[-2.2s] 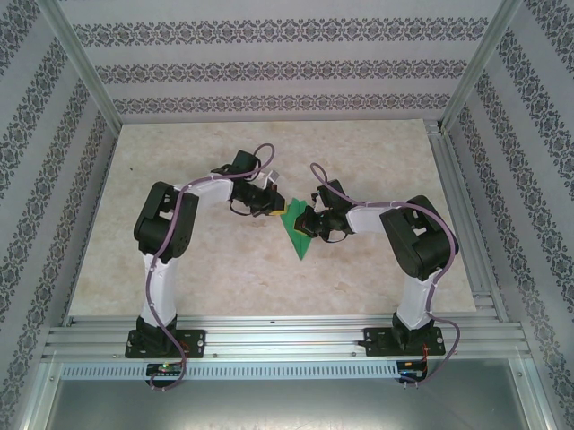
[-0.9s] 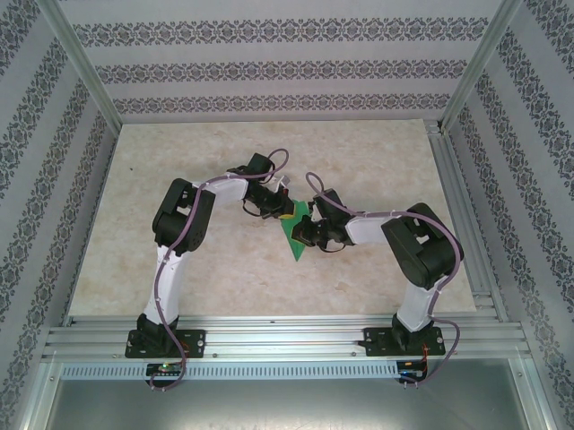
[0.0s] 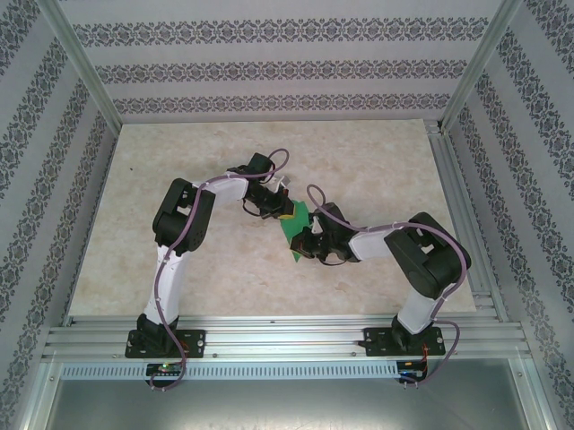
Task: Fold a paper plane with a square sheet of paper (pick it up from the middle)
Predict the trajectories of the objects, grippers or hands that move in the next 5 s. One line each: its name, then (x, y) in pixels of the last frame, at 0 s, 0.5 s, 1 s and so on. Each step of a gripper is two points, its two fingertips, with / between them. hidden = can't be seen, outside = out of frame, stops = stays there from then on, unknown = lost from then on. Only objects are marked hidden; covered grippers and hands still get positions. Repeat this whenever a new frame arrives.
robot's left gripper: (293, 216)/(293, 216) (293, 217)/(293, 217) (293, 217)/(293, 217) (293, 217)/(293, 217) (292, 214)/(295, 212) (291, 212)/(292, 212) (288, 232)/(289, 232) stops
robot's right gripper: (290, 249)/(290, 250) (286, 255)/(287, 255) (287, 258)/(287, 258) (287, 264)/(287, 264) (310, 235)/(315, 238) (309, 224)/(315, 228) (306, 223)/(313, 227) (302, 224)/(309, 227) (296, 229)/(302, 233) (292, 231)/(298, 234) (292, 234)/(296, 236)

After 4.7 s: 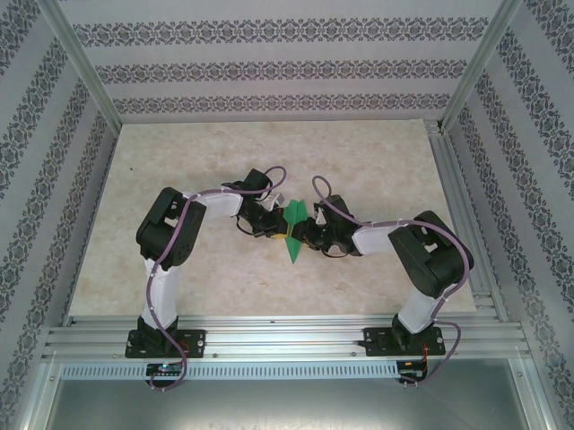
green folded paper: (295, 228) (294, 227) (290, 233) (286, 242) (282, 250) (282, 251) (281, 251) (281, 251) (281, 247) (283, 242) (283, 239)
robot's left gripper: (287, 236)/(287, 236) (287, 236)/(287, 236) (276, 222)/(279, 220) (229, 210)/(231, 207) (222, 212)/(225, 209) (224, 213)/(227, 209) (226, 213)/(228, 210) (227, 214)/(229, 211) (239, 218)/(243, 214) (268, 227)/(272, 224) (276, 223)/(279, 220)
robot's right gripper: (291, 235)/(297, 239) (291, 233)/(293, 234) (300, 224)/(300, 224) (308, 235)/(309, 235) (281, 261)/(287, 256) (278, 260)/(287, 255) (275, 261)/(284, 255) (279, 259)/(280, 258) (277, 256)/(278, 256) (278, 246)/(278, 247) (279, 244)/(280, 244)

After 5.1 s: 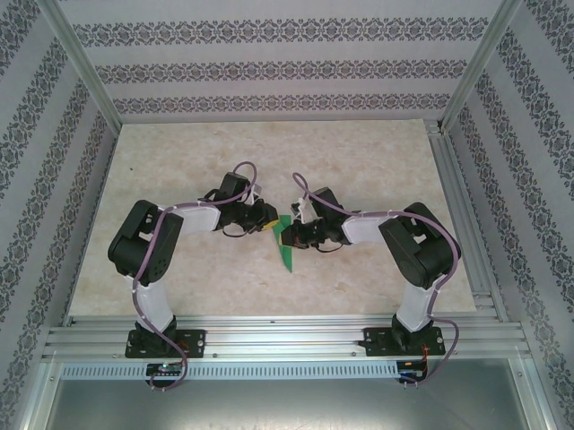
robot's left gripper: (276, 223)/(279, 220) (277, 223)/(280, 220) (278, 220)/(281, 218) (278, 222)/(281, 220) (278, 221)/(281, 219) (278, 221)/(283, 218) (286, 227)/(289, 224) (286, 231)/(288, 229) stops
robot's right gripper: (279, 243)/(280, 244) (282, 250)/(288, 250) (284, 251)/(289, 251) (284, 249)/(289, 250) (286, 248)/(286, 248) (288, 251)/(288, 251) (287, 250)/(287, 250) (288, 251)/(290, 251) (287, 246)/(288, 246) (285, 258)/(286, 258) (284, 258)/(285, 258)

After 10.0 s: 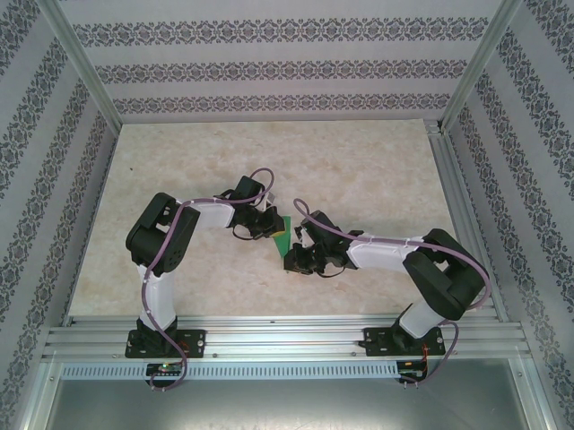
robot's left gripper: (283, 232)/(285, 231) (283, 232)/(285, 231) (283, 232)/(285, 231) (283, 230)/(287, 228) (281, 221)/(284, 219) (283, 238)/(284, 236) (282, 236)/(283, 235) (273, 214)/(274, 213) (269, 205)/(273, 202) (278, 231)/(279, 230) (279, 244)/(280, 244)
robot's right gripper: (284, 269)/(286, 270) (283, 273)/(285, 273) (279, 258)/(280, 258) stops

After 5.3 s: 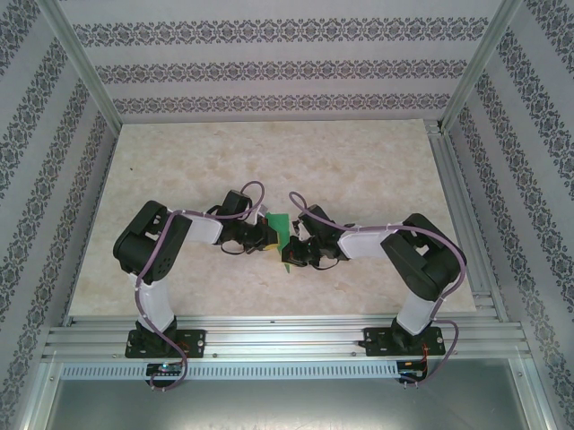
green folded paper: (280, 236) (281, 237) (285, 243) (289, 251) stops
robot's left gripper: (280, 244)/(280, 244) (280, 244)/(280, 244) (280, 244)/(280, 244) (280, 244)/(280, 244) (280, 240)/(280, 240) (278, 238)/(278, 238) (278, 238)/(278, 237) (256, 211)/(264, 207) (255, 230)/(264, 225) (255, 231)/(264, 226) (259, 234)/(268, 229)
robot's right gripper: (282, 262)/(282, 262) (277, 253)/(277, 253) (286, 263)/(286, 263) (291, 272)/(291, 272) (284, 270)/(284, 270) (287, 265)/(287, 265) (288, 278)/(290, 279) (305, 239)/(310, 240) (293, 245)/(298, 247) (284, 249)/(289, 251) (287, 245)/(294, 247)

